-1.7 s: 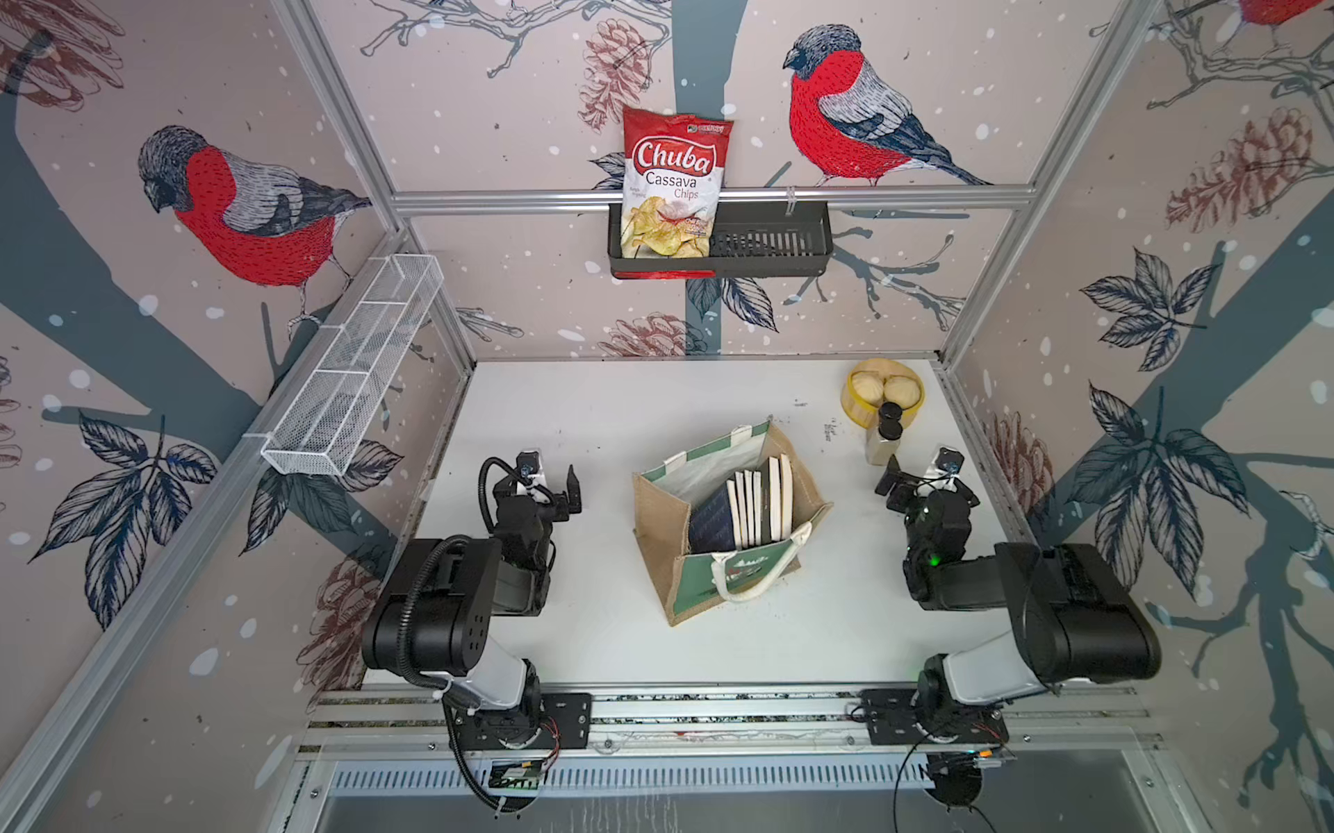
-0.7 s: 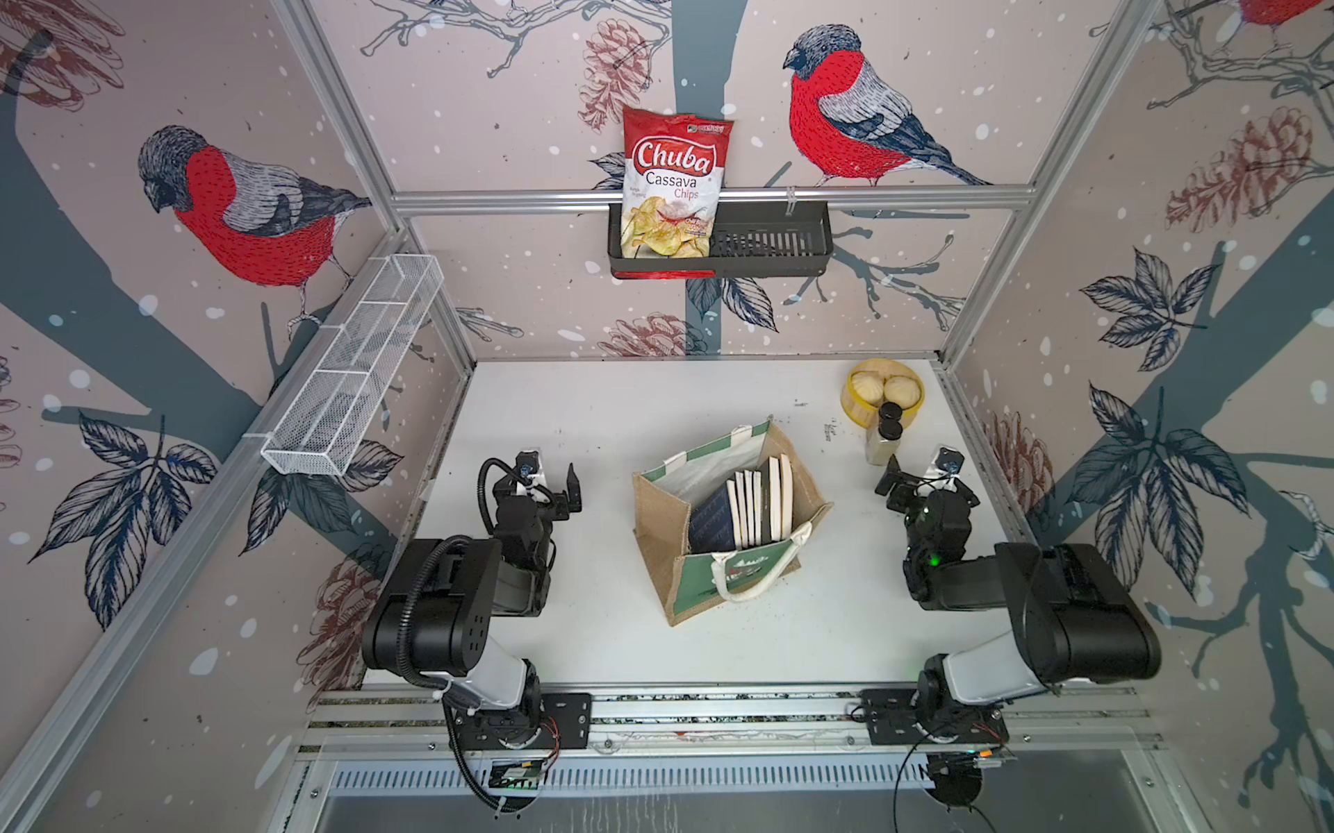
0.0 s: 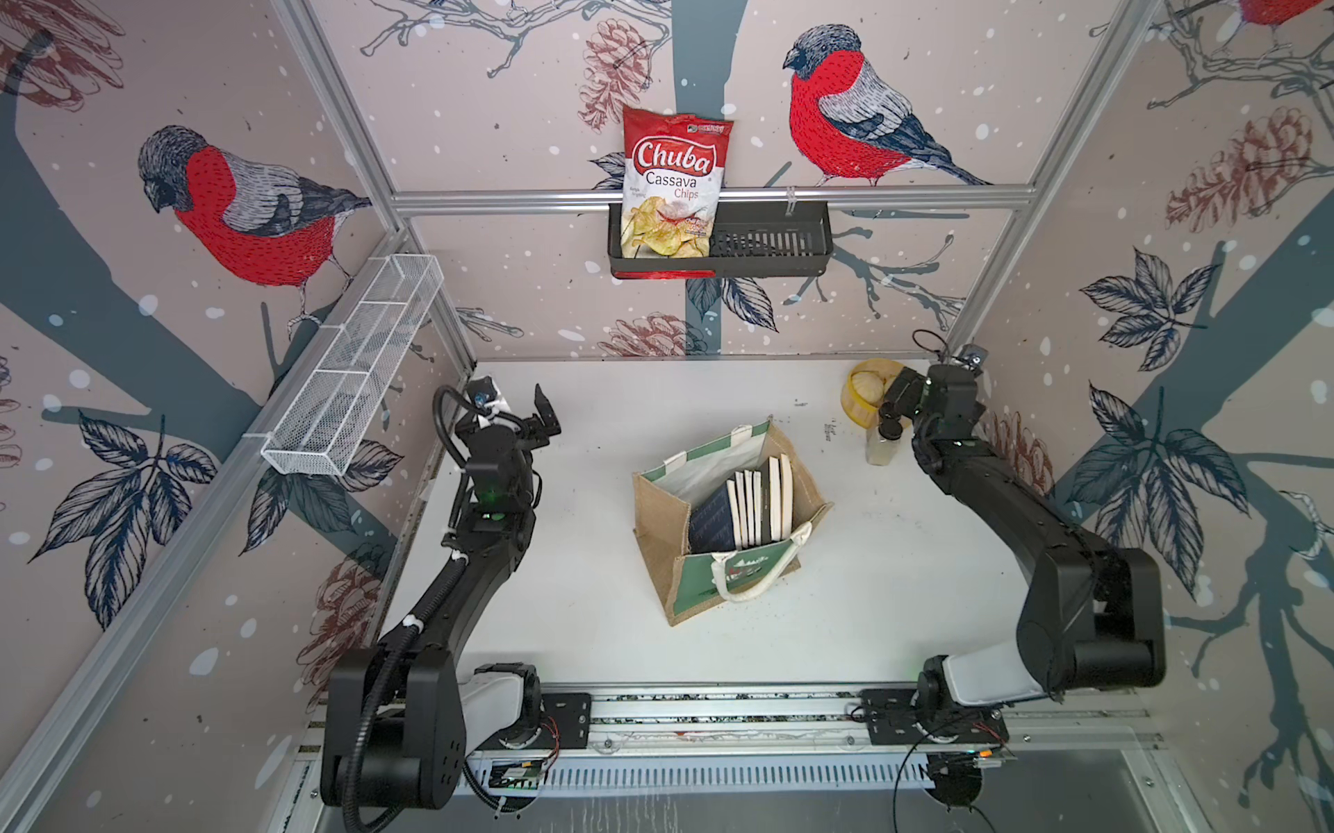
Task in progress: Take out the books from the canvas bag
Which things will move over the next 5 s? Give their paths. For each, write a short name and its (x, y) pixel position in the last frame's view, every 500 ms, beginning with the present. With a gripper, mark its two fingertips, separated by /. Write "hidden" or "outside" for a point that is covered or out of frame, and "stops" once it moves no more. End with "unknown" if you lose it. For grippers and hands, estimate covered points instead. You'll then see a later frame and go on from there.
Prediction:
robot's left gripper: (482, 402)/(537, 387) (578, 374)/(627, 364) (611, 431)/(652, 421) (613, 431)/(653, 422) (594, 439)/(636, 429) (605, 419)/(646, 409) (592, 443)/(634, 427) (585, 453)/(624, 431) (594, 453)/(632, 432) (601, 449)/(640, 431) (589, 453)/(630, 440)
robot's right gripper: (906, 375)/(956, 399) (791, 398)/(837, 408) (759, 455)/(793, 460) (769, 467)/(800, 473) (791, 440)/(819, 444) (797, 447)/(849, 461) (796, 442)/(848, 453) (786, 450)/(838, 455) (779, 429)/(828, 435) (782, 447)/(832, 452) (771, 456)/(807, 462)

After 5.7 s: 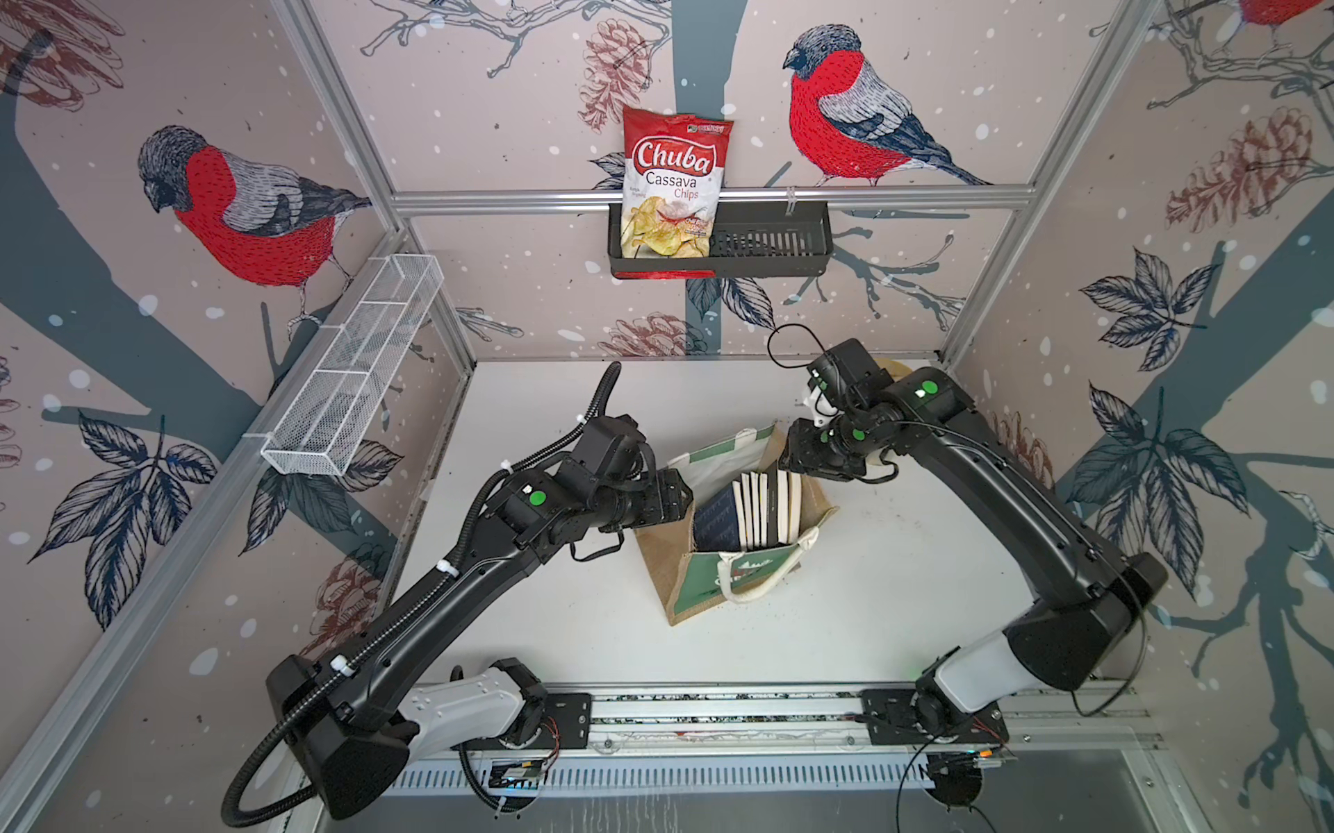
orange and black book: (790, 506) (790, 506) (789, 505) (780, 502) (762, 497) (757, 496) (764, 499) (760, 497) (750, 494) (745, 493) (740, 491)
black book with yellow title and antlers: (780, 508) (778, 508) (777, 507) (768, 504) (749, 499) (744, 498) (752, 501) (750, 501) (738, 496) (732, 496) (727, 496)
stack of dark blue books: (734, 516) (731, 516) (729, 516) (723, 515) (713, 511) (711, 510) (714, 511) (713, 512) (707, 510) stops
robot's left gripper: (646, 505)/(690, 495) (664, 506)/(696, 500) (664, 516)/(674, 514) (663, 524)/(665, 523) (665, 521)/(666, 521) (667, 520)/(668, 520) (667, 521)/(668, 521) stops
robot's right gripper: (779, 466)/(805, 471) (767, 478)/(792, 482) (781, 495)/(805, 499) (776, 502)/(788, 504) (749, 492)/(761, 494) (740, 492)/(759, 495) (726, 485)/(768, 492) (740, 489)/(764, 496) (743, 489)/(753, 494) (736, 486)/(745, 490) (732, 487)/(742, 490)

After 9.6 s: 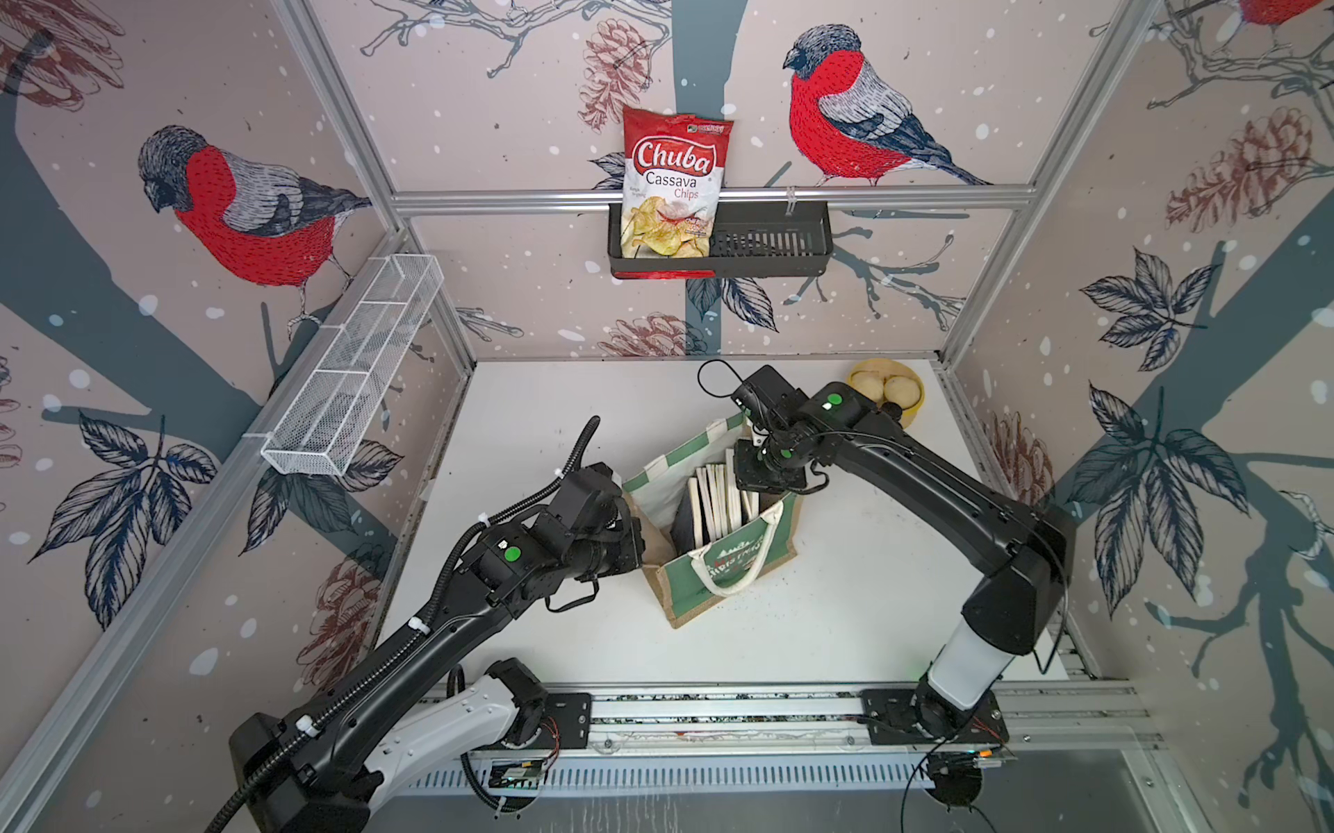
orange and black book: (748, 491) (753, 483) (775, 435) (823, 393) (813, 404) (772, 416) (747, 415) stops
robot's right gripper: (742, 486)/(747, 486) (749, 470)/(754, 471) (777, 417)/(782, 418) (863, 387)/(867, 390) (840, 399)/(843, 402) (793, 417)/(796, 419) (790, 436)/(808, 450) (789, 419)/(814, 436) (751, 391)/(783, 400) (723, 487)/(758, 487) (742, 501)/(774, 501)

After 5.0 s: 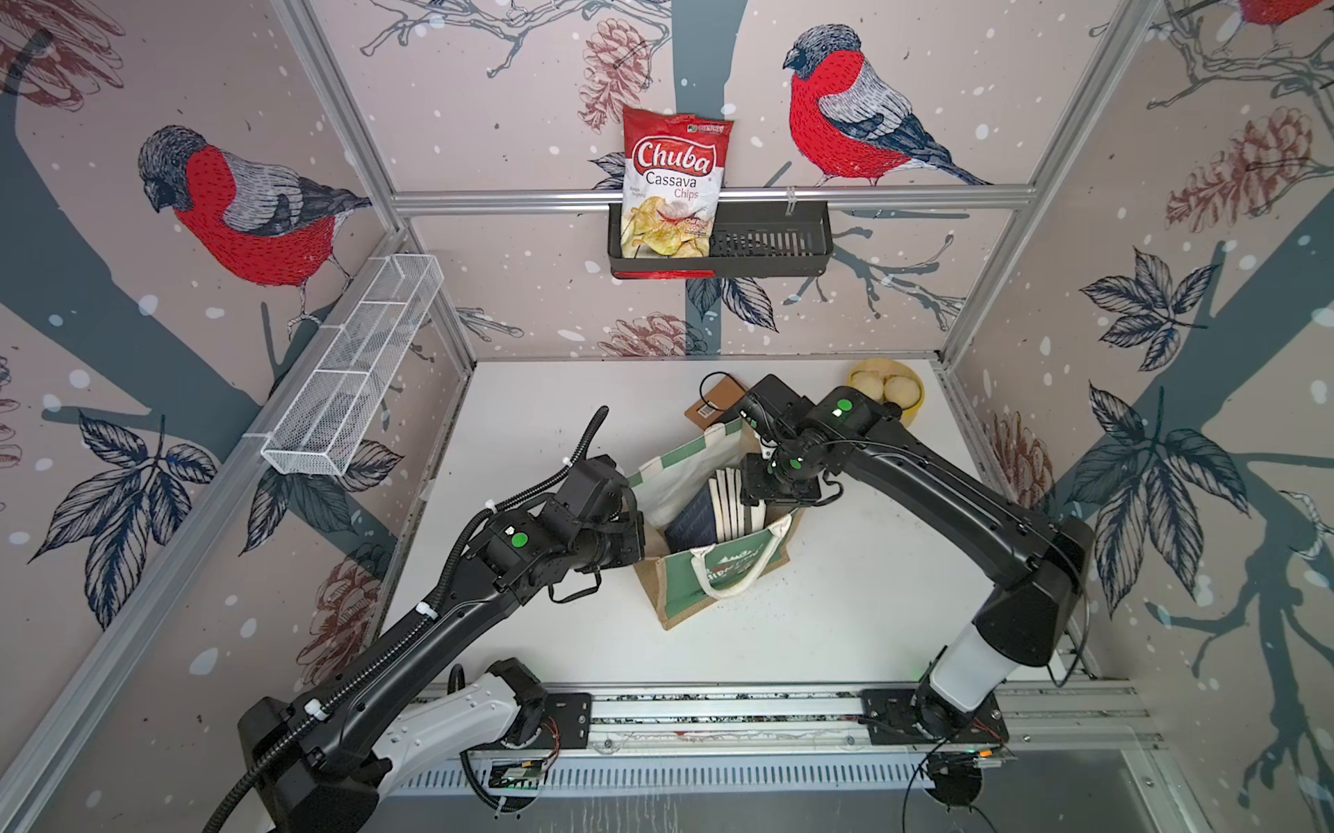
green and tan canvas bag: (711, 523) (711, 523) (711, 523) (707, 521) (663, 521) (654, 516) (646, 525) stops
black book with yellow title and antlers: (753, 506) (754, 505) (753, 503) (750, 489) (721, 460) (790, 394) (794, 439) (808, 467) (830, 479) (826, 502) (823, 521)
stack of dark blue books: (709, 514) (708, 514) (706, 514) (700, 514) (661, 512) (663, 506) (647, 510) stops
robot's left gripper: (640, 539)/(641, 539) (640, 540)/(641, 540) (640, 540)/(641, 540) (631, 539)/(632, 538) (592, 541)/(593, 541) (590, 544)/(591, 543) (584, 539)/(584, 539) (580, 537)/(581, 537) (584, 535)/(585, 534) stops
robot's right gripper: (742, 501)/(774, 501) (745, 501)/(754, 502) (740, 501)/(749, 502) (741, 482)/(749, 483) (731, 450)/(739, 451) (822, 383)/(828, 387) (830, 458)/(835, 463) (869, 460)/(873, 466) (867, 475)/(870, 481) (857, 500)/(870, 514) (850, 472)/(885, 496)

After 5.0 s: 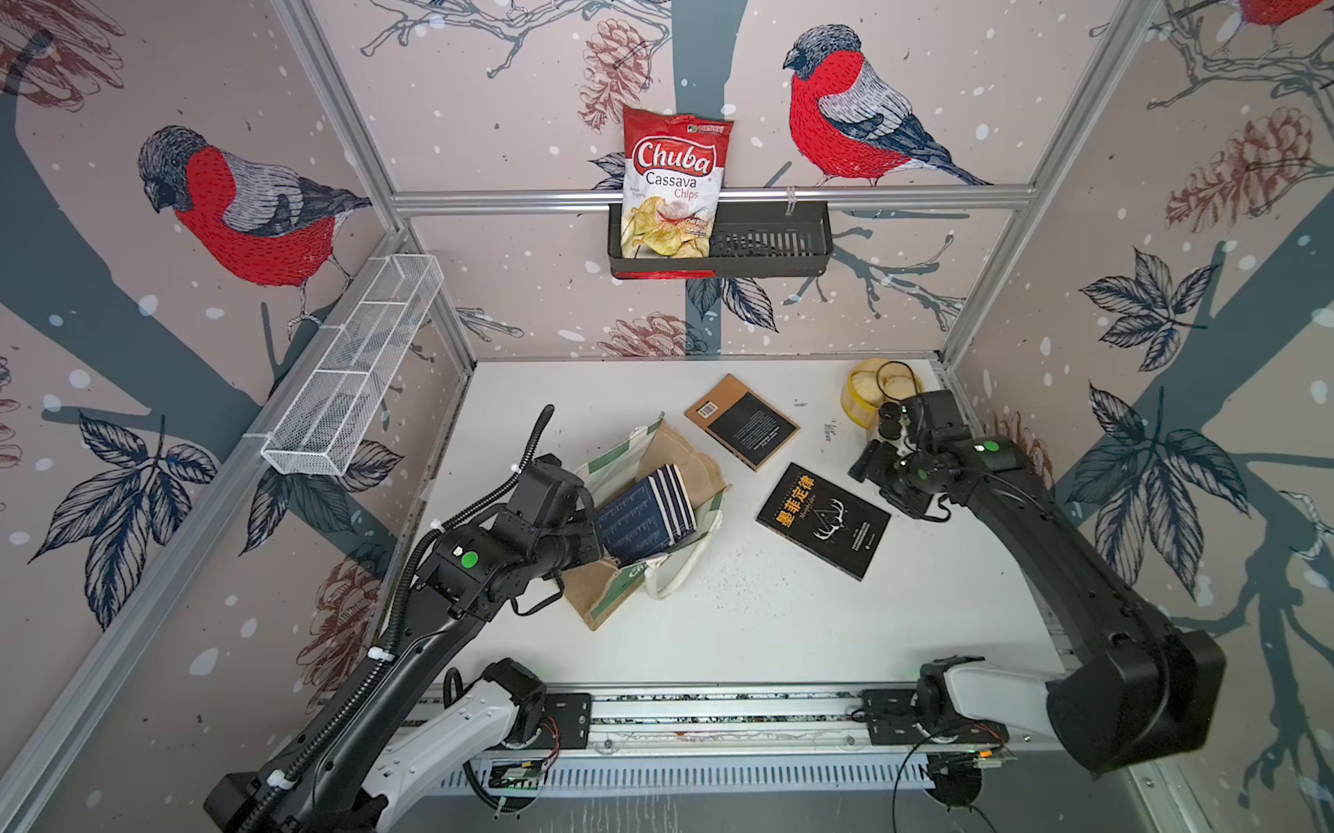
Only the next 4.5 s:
robot's right gripper: (850, 472)/(885, 496) (686, 427)/(714, 427) (645, 489)/(667, 483) (642, 503)/(662, 498) (658, 504)/(677, 498) (657, 512)/(675, 506) (646, 501)/(663, 495) (671, 506)/(682, 503) (654, 509)/(663, 506) (649, 509)/(661, 505)

